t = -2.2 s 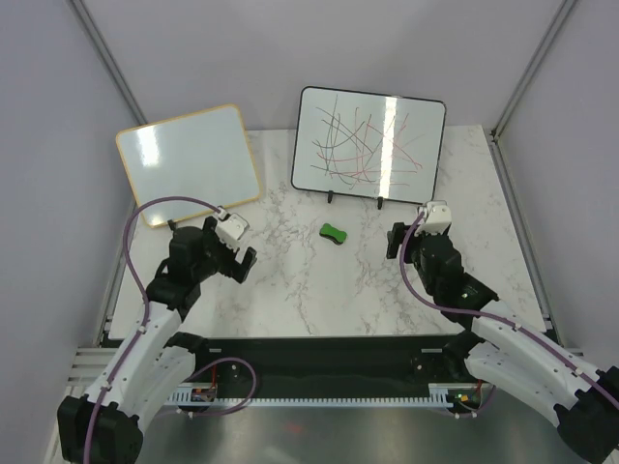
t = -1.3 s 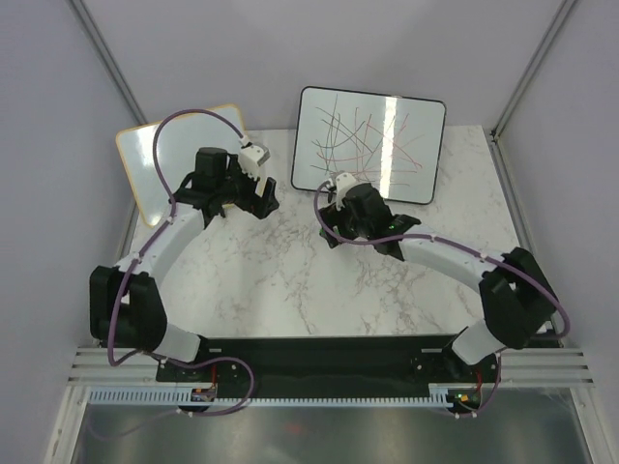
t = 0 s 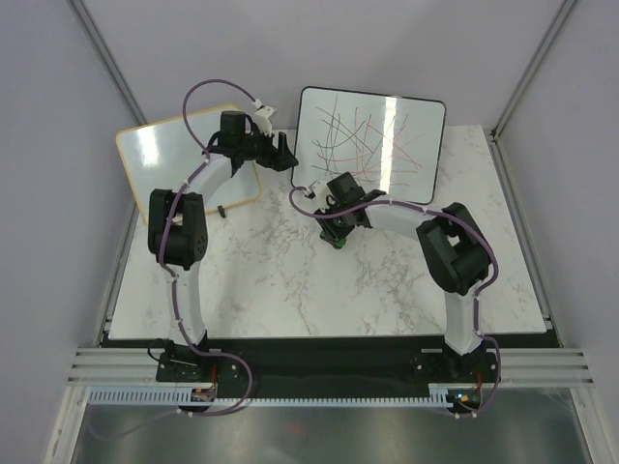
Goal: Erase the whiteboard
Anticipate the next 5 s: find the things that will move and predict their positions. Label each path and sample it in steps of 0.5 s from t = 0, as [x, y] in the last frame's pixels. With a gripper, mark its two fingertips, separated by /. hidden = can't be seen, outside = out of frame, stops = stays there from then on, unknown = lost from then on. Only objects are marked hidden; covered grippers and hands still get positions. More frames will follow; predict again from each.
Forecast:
green bone-shaped eraser: [333, 238] [344, 217] hidden hidden hidden hidden hidden hidden hidden hidden hidden
robot's left gripper: [281, 154]/[298, 162] [289, 155]/[303, 160] [303, 167]/[303, 167] [305, 171]/[305, 171] [303, 172]/[303, 172] [303, 172]/[303, 172] [302, 173]/[302, 173] [301, 170]/[301, 170] [298, 167]/[298, 167] stops
robot's right gripper: [328, 239]/[334, 233] [337, 223]/[344, 218] [359, 144]/[368, 142] [347, 119]/[355, 117] [313, 139]/[321, 135] [385, 114]/[394, 113] [313, 119]/[321, 116] [355, 101]/[364, 100] [365, 96]/[374, 95] [312, 117]/[321, 114] [343, 118]/[352, 116]

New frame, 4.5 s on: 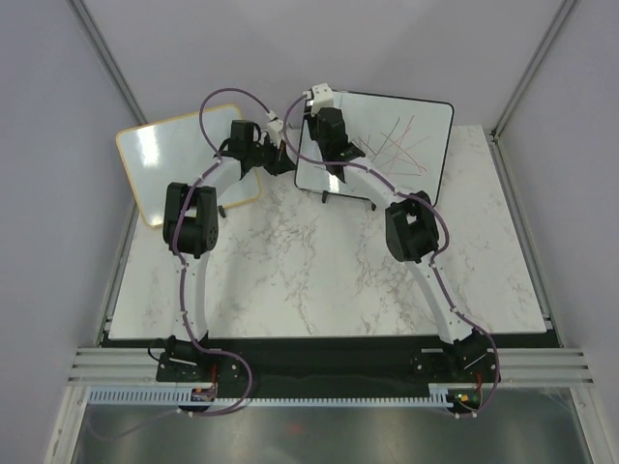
robot's left gripper: [296, 167]/[296, 167] [296, 167]/[296, 167] [291, 151]/[298, 156] [301, 157]/[306, 159] [308, 170]/[308, 170] [305, 174]/[305, 175] stops
robot's right gripper: [313, 116]/[322, 114] [343, 118]/[352, 116] [339, 130]/[348, 128] [337, 143]/[346, 141] [338, 144]/[346, 142] [327, 98]/[336, 96] [297, 123]/[305, 119] [346, 101]/[355, 100] [338, 93]/[347, 92] [320, 103]/[329, 102] [368, 94]/[377, 94]

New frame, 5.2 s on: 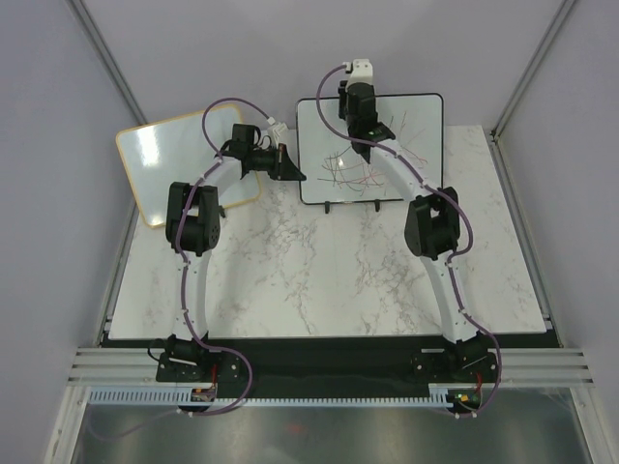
robot's right gripper: [344, 96]/[353, 96] [318, 106]/[327, 106] [348, 95]/[357, 96] [320, 111]/[329, 109] [417, 122]/[426, 122] [369, 132]/[377, 131] [380, 131]/[388, 131] [402, 136]/[411, 137] [321, 165]/[330, 162] [422, 150]/[430, 151] [335, 159]/[344, 158]

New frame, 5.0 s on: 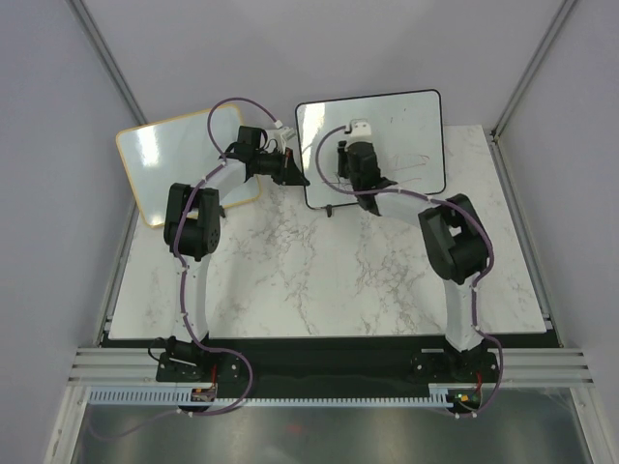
robot's right gripper: [343, 156]/[352, 155] [342, 163]/[350, 163] [395, 155]/[403, 158] [310, 175]/[318, 175] [397, 175]/[404, 178] [338, 171]/[347, 172] [325, 175]/[333, 175] [376, 177]/[384, 181] [309, 182]/[317, 182] [352, 187]/[359, 190] [358, 182]/[365, 185]

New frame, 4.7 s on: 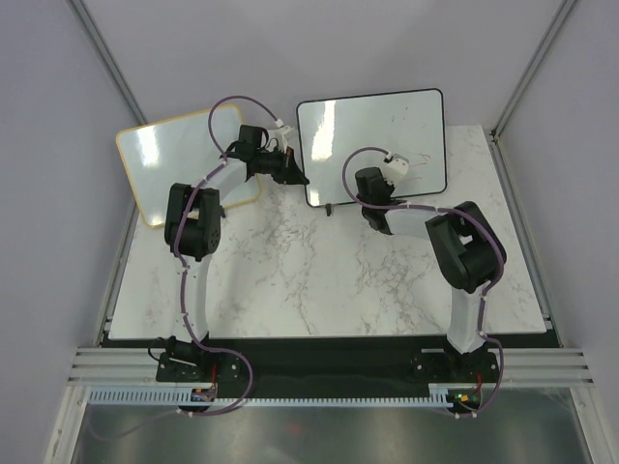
black-framed whiteboard: [371, 148] [369, 147] [368, 146] [364, 147] stops
robot's left gripper: [307, 181]/[308, 181] [305, 180]/[305, 180] [304, 181]/[304, 181] [300, 181]/[300, 181] [294, 180]/[294, 180] stops
robot's right gripper: [369, 186]/[376, 190] [338, 179]/[346, 181] [384, 176]/[390, 180] [379, 175]/[386, 179] [350, 177]/[357, 181] [354, 182]/[361, 186] [356, 191]/[362, 195] [381, 180]/[388, 184] [405, 178]/[411, 183] [368, 172]/[375, 176] [412, 171]/[417, 177]

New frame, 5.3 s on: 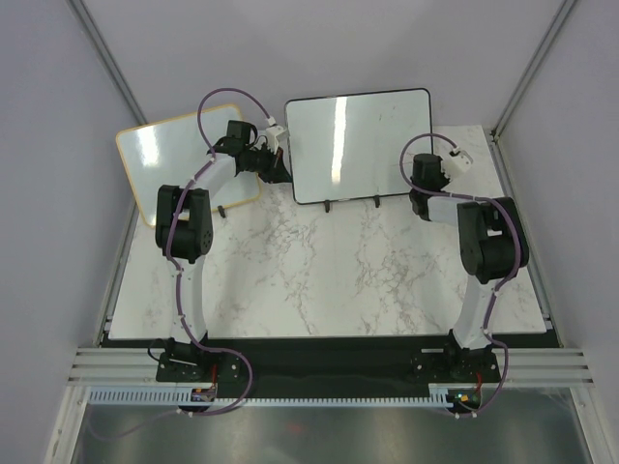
black-framed whiteboard: [360, 146] [360, 145] [365, 149] [370, 154] [373, 156] [373, 155] [371, 155] [362, 158] stops
robot's left gripper: [292, 180]/[292, 180] [292, 179]/[292, 179] [291, 179]/[291, 179] [292, 180]/[292, 180] [298, 198]/[309, 203] [318, 187]/[332, 190] [325, 185]/[327, 185] [309, 189]/[310, 189] stops
robot's right gripper: [424, 172]/[429, 178] [369, 179]/[375, 183] [405, 180]/[410, 186] [406, 180]/[412, 185] [406, 181]/[411, 187] [406, 182]/[411, 187] [403, 182]/[408, 188] [395, 180]/[401, 185] [392, 184]/[398, 189] [392, 196]/[397, 202] [394, 192]/[401, 196]

